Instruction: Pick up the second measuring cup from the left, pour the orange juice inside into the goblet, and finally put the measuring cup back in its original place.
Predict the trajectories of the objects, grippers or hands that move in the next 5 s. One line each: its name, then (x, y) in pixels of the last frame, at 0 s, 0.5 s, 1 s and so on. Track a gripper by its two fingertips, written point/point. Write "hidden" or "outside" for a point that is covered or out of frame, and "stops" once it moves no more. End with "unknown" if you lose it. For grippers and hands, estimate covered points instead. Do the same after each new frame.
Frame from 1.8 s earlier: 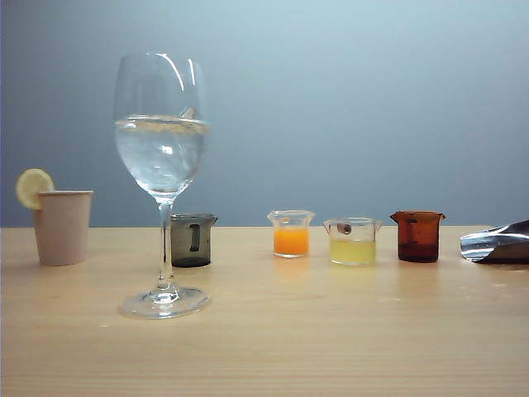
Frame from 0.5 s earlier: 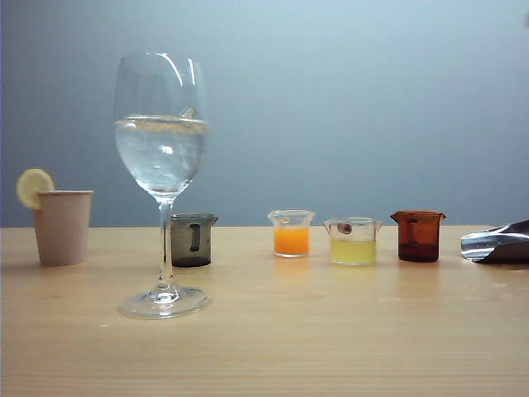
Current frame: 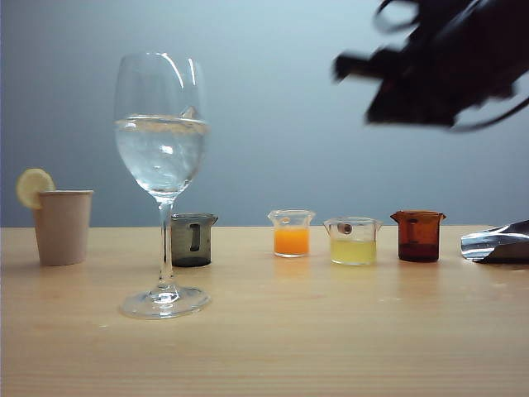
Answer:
clear measuring cup for orange juice: (291, 233) (291, 233) (291, 233) (291, 233) (291, 233) (291, 233) (291, 233) (292, 233) (291, 202) (276, 141) (237, 85)
wooden-handled cup of yellow liquid: (352, 241) (352, 241) (353, 241) (359, 239) (366, 238) stops
robot's left gripper: outside outside (95, 21)/(95, 21) (92, 31)/(92, 31) (89, 36)/(89, 36) (82, 51)/(82, 51) (82, 52)/(82, 52) (77, 57)/(77, 57) (70, 38)/(70, 38) outside outside
robot's right gripper: (369, 116)/(372, 116) (291, 228)/(294, 229) (251, 246)/(308, 247) (258, 242)/(312, 244) (265, 245)/(320, 246) (262, 244)/(315, 245) (263, 241)/(315, 242) (269, 244)/(310, 244) (270, 238)/(300, 238) (254, 166)/(284, 169) (212, 96)/(244, 101)

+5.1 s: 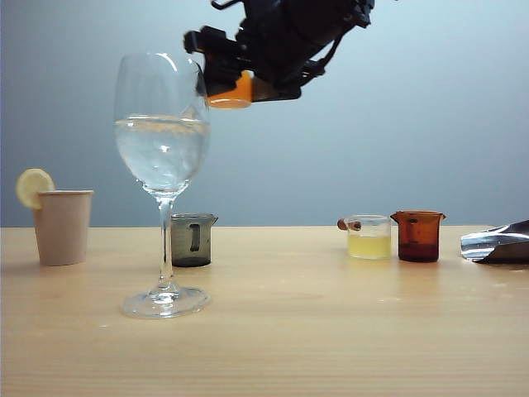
clear measuring cup for orange juice: (229, 80) (245, 57) (245, 40) (233, 38) (220, 41) (213, 39) (209, 31) (202, 33) (194, 27) stops
robot's right gripper: (205, 94)/(239, 99) (214, 88)/(248, 95) (225, 53)/(261, 63) (208, 54)/(244, 59) (198, 64)/(230, 58) (199, 63)/(228, 52) (198, 53)/(224, 38) (189, 64)/(216, 46) (184, 55)/(207, 32) (185, 55)/(206, 29) (187, 57)/(205, 28)

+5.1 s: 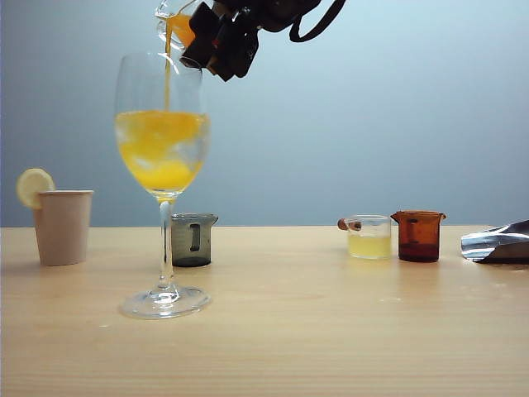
clear measuring cup for orange juice: (191, 24) (190, 22) (189, 19) (188, 11) (186, 5) (182, 2) (176, 1) (171, 0) (192, 0) (228, 15) (285, 106)
robot's right gripper: (187, 57)/(205, 28) (188, 58)/(203, 26) (189, 55)/(202, 20) (190, 44)/(200, 5) (190, 35)/outside (183, 30)/outside (179, 29)/outside (175, 22)/outside (172, 19)/outside (240, 24)/(264, 2) (277, 128)/(307, 123)

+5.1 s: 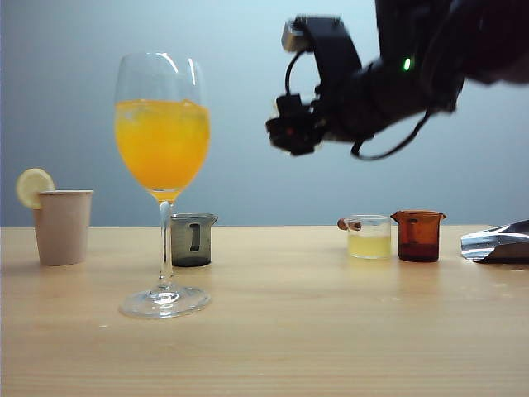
clear measuring cup for orange juice: (297, 124) (289, 202) (278, 217) (279, 237) (279, 237) (281, 235) (277, 239) stops
robot's right gripper: (274, 141)/(305, 137) (260, 216)/(291, 214) (256, 230)/(286, 227) (258, 249)/(288, 245) (246, 247)/(298, 246) (252, 244)/(305, 245) (250, 251)/(303, 252) (256, 249)/(310, 250) (274, 249)/(330, 251) (346, 143)/(349, 144) (493, 32)/(496, 33)

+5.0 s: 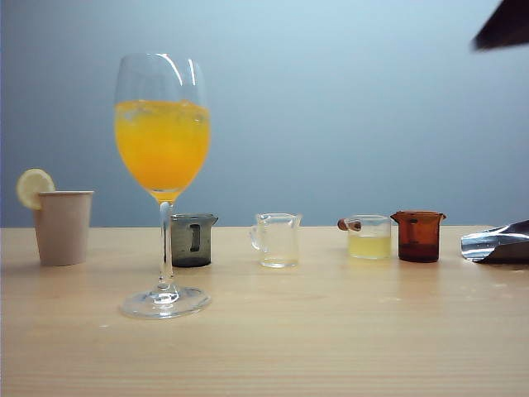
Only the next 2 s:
robot's right gripper: (484, 37)/(487, 38) outside outside outside outside

